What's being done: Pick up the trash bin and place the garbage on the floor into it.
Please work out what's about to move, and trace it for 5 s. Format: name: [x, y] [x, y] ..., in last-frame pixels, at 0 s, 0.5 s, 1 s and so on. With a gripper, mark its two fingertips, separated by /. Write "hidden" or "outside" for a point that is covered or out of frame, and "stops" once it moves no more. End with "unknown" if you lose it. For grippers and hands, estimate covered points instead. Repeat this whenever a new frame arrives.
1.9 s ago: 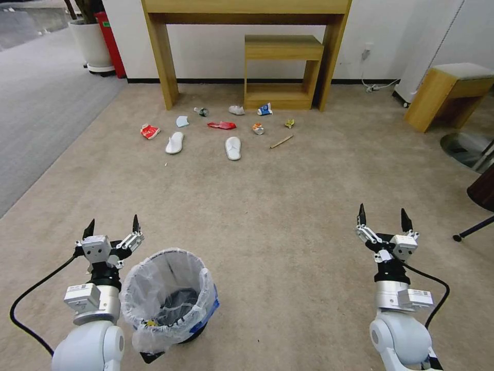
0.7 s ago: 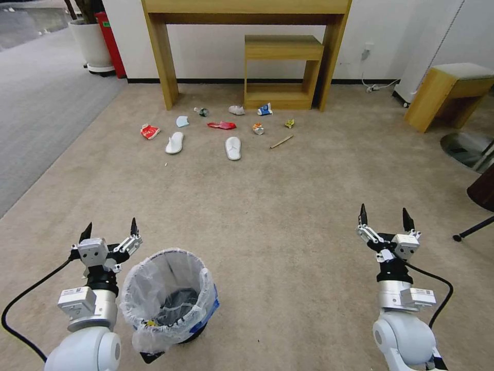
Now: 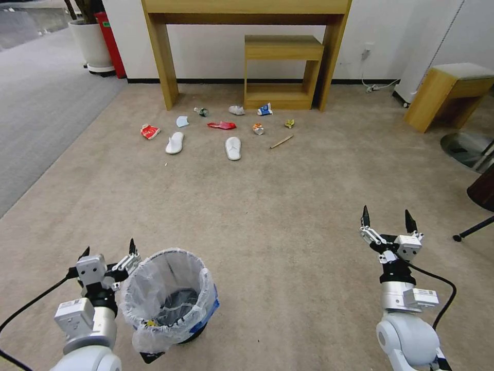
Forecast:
robot's left gripper: [91, 253]/[135, 243] [91, 272]/[134, 261] [109, 291]/[149, 279] [126, 298]/[163, 287] [127, 301]/[164, 290] [123, 303]/[160, 292] [121, 308]/[157, 296] [121, 311]/[157, 298] [119, 312]/[155, 299] [129, 307]/[147, 300] [138, 304]/[141, 302]

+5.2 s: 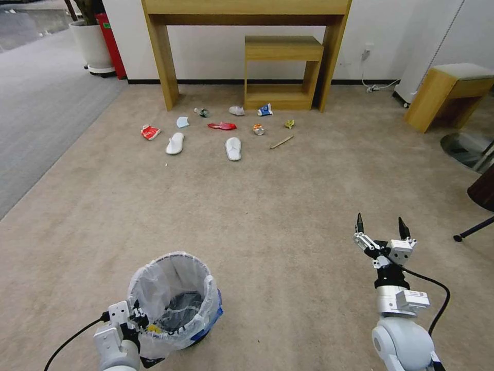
trash bin with white liner: [174, 302] [173, 303] [167, 303] [156, 297] [154, 281] [156, 270] [156, 267] stops
white slipper: [175, 143] [175, 143] [175, 143] [175, 143] [175, 143] [175, 143] [175, 143] [178, 143] [193, 143] [215, 143] [227, 143]
robot's left gripper: [137, 309]/[139, 308] [136, 308]/[139, 307] [130, 302]/[131, 301] [120, 285]/[122, 284] [119, 271]/[120, 270] [119, 262]/[120, 262] [118, 261]/[120, 261] [118, 261]/[120, 261] [118, 261]/[119, 261] [115, 263]/[117, 262] [114, 262]/[115, 262]
robot's right gripper: [400, 220]/[360, 216] [403, 221]/[362, 218] [402, 222]/[361, 219] [399, 224]/[358, 222] [397, 227]/[357, 225] [401, 231]/[360, 229] [398, 229]/[358, 226] [397, 229]/[357, 227] [395, 229]/[356, 227] [395, 226]/[355, 225] [394, 224]/[354, 223]

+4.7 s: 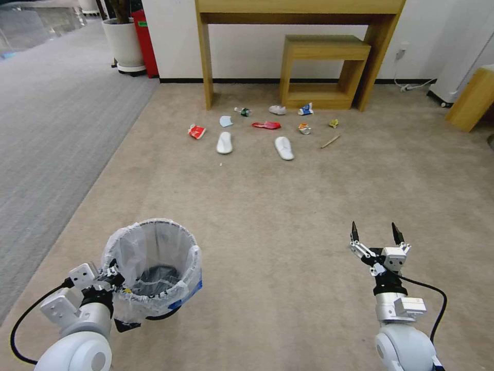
white slipper: [225, 143] [229, 143] [229, 143] [229, 151] [229, 160] [228, 170] [226, 182] [224, 194] [224, 203] [224, 209] [225, 209]

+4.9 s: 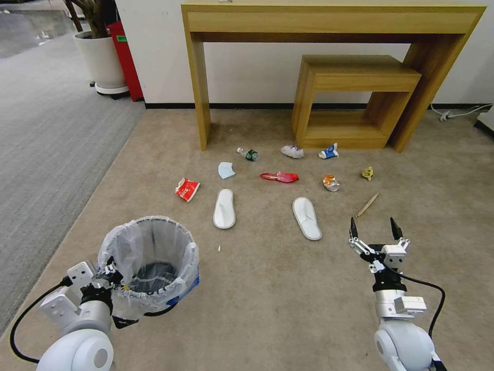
white slipper: [224, 209] [228, 209] [233, 209] [237, 209] [241, 209] [248, 209] [250, 216] [252, 223] [254, 230] [255, 253] [256, 268]

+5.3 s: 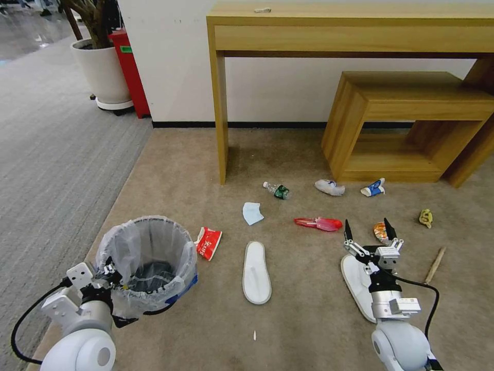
trash bin with white liner: [147, 265] [147, 267] [148, 270] [148, 271] [148, 273] [146, 275] [145, 278] [145, 278] [146, 277] [147, 276] [150, 274]
robot's left gripper: [110, 260]/[111, 260] [110, 262]/[112, 261] [112, 264]/[113, 263] [113, 265]/[114, 264] [114, 267]/[115, 266] [112, 271]/[113, 270] [109, 274]/[111, 273] [110, 274]/[112, 273] [110, 274]/[111, 273] [114, 271]/[115, 270] [116, 270]/[118, 269]
robot's right gripper: [385, 220]/[347, 222] [383, 218]/[345, 220] [369, 228]/[336, 228] [334, 256]/[307, 260] [312, 268]/[288, 275] [289, 273]/[268, 280] [276, 277]/[255, 285] [265, 280]/[244, 289] [255, 274]/[234, 283] [261, 274]/[243, 281] [263, 279]/[255, 282]

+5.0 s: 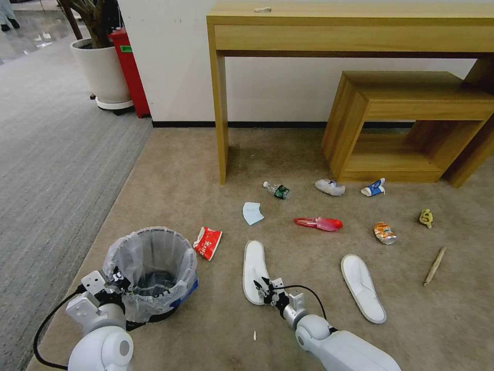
trash bin with white liner: [150, 274] [150, 274] [153, 274] [155, 273] [157, 266] stops
white slipper: [255, 274] [256, 273] [260, 254] [258, 232] [234, 200] [206, 180] [168, 202] [153, 225] [149, 251] [158, 272] [157, 274]
robot's left gripper: [116, 270]/[118, 269] [117, 269]/[118, 268] [118, 271]/[120, 270] [123, 268]/[124, 267] [120, 255]/[122, 254] stops
robot's right gripper: [263, 279]/[255, 282] [261, 279]/[259, 280] [272, 276]/[272, 276] [269, 237]/[269, 237] [258, 222]/[258, 222] [225, 191]/[225, 192] [187, 217]/[187, 218] [171, 235]/[171, 236] [164, 237]/[157, 249] [196, 201]/[175, 226] [254, 171]/[229, 186]

